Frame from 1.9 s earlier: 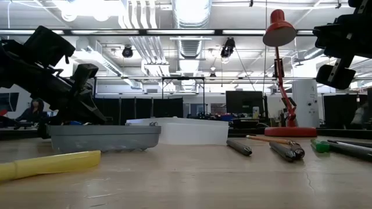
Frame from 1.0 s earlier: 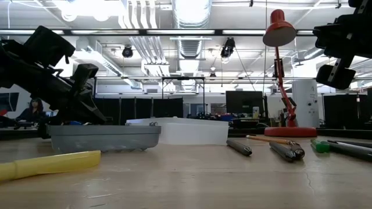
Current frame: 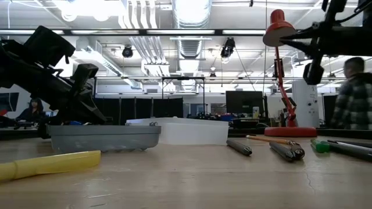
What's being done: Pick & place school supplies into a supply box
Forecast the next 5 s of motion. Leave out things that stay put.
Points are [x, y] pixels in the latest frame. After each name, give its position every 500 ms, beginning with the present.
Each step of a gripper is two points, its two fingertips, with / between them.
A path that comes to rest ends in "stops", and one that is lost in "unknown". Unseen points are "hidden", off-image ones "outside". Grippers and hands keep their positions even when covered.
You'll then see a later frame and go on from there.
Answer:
robot's left gripper: [105, 119]/[105, 119] [110, 112]/[110, 112] [127, 74]/[127, 74] [130, 67]/[134, 61] [113, 54]/[116, 48] [102, 61]/[104, 55] [92, 65]/[93, 59] [92, 64]/[93, 58] stops
robot's right gripper: [277, 42]/[276, 42] [268, 63]/[268, 64] [255, 48]/[255, 49] [215, 79]/[222, 85] [191, 114]/[202, 118] [176, 119]/[185, 121] [182, 129]/[192, 129] [183, 130]/[191, 131] [177, 120]/[189, 123] [168, 112]/[175, 115] [176, 121]/[176, 121]

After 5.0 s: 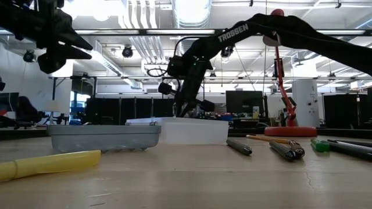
robot's left gripper: [93, 62]/[94, 55] [118, 83]/[120, 80] [163, 113]/[163, 113] [161, 133]/[161, 133] [195, 120]/[195, 120] [162, 99]/[162, 99] [128, 75]/[128, 75] stops
robot's right gripper: [176, 121]/[176, 121] [192, 88]/[193, 88] [214, 48]/[214, 48] [224, 45]/[225, 45] [228, 50]/[228, 50] [241, 82]/[240, 82] [227, 112]/[222, 111] [230, 131]/[224, 129] [229, 138]/[222, 135] [225, 140]/[223, 139] [224, 136]/[224, 135]

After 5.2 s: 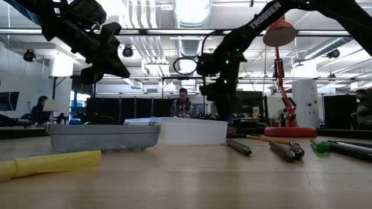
robot's left gripper: [129, 75]/[129, 75] [129, 70]/[129, 70] [129, 69]/[129, 69] [127, 73]/[127, 73] [127, 74]/[127, 74] [127, 74]/[127, 74] [127, 74]/[127, 74] [127, 74]/[127, 74] [127, 74]/[127, 74] [126, 75]/[126, 75] [123, 81]/[123, 81]
robot's right gripper: [220, 124]/[221, 124] [215, 104]/[216, 104] [223, 132]/[226, 130] [219, 135]/[221, 134] [211, 126]/[216, 126] [214, 133]/[218, 133] [219, 138]/[222, 137] [224, 139]/[225, 138] [225, 133]/[226, 132] [222, 118]/[222, 118] [223, 135]/[227, 134]

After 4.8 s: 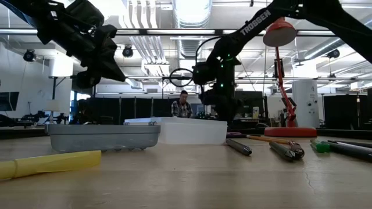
robot's right gripper: [224, 130]/[227, 130] [226, 140]/[229, 139] [227, 140]/[228, 139] [227, 129]/[228, 129] [221, 114]/[222, 114] [227, 137]/[230, 135] [227, 142]/[228, 142] [218, 125]/[218, 125] [218, 127]/[220, 128] [219, 131]/[218, 130] [223, 138]/[222, 137]

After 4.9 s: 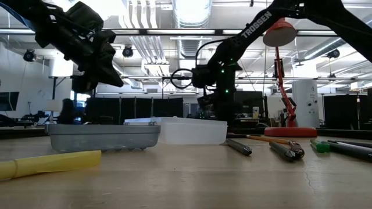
translucent supply box with gray lid: [137, 134] [137, 134] [137, 134] [137, 134] [139, 134] [142, 134] [147, 134] [152, 133] [151, 131] stops
purple scissors: [223, 134] [223, 134] [209, 122] [195, 110] [189, 109] [196, 125] [199, 133] [199, 136] [197, 137] stops
robot's left gripper: [122, 84]/[122, 84] [122, 84]/[122, 84] [122, 83]/[122, 83] [121, 70]/[121, 70] [116, 51]/[116, 51] [114, 55]/[114, 55] [114, 55]/[114, 55] [114, 55]/[114, 55] [114, 55]/[114, 55] [112, 58]/[112, 58] [113, 50]/[113, 50]
robot's right gripper: [224, 137]/[222, 136] [227, 144]/[227, 144] [218, 116]/[218, 116] [204, 88]/[204, 88] [196, 114]/[196, 114] [202, 127]/[202, 127] [212, 133]/[213, 133] [207, 131]/[212, 132] [194, 137]/[206, 140] [195, 118]/[205, 119] [190, 130]/[206, 129]

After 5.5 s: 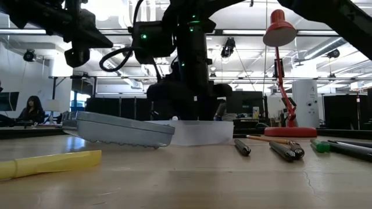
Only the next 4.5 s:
black marker: [242, 136] [242, 136] [242, 136] [242, 136] [242, 136] [242, 136] [242, 136] [243, 136] [227, 122] [198, 100]
robot's left gripper: [112, 45]/[112, 45] [112, 46]/[112, 46] [111, 48]/[111, 48] [111, 49]/[111, 49] [112, 54]/[112, 54] [115, 57]/[115, 57] [118, 65]/[118, 65] [123, 68]/[123, 68] stops
robot's right gripper: [194, 137]/[206, 134] [200, 145]/[203, 144] [194, 140]/[200, 138] [185, 118]/[202, 115] [217, 108]/[224, 104] [237, 129]/[232, 125] [232, 139]/[228, 135] [234, 139]/[234, 139] [216, 121]/[216, 121] [185, 92]/[185, 93]

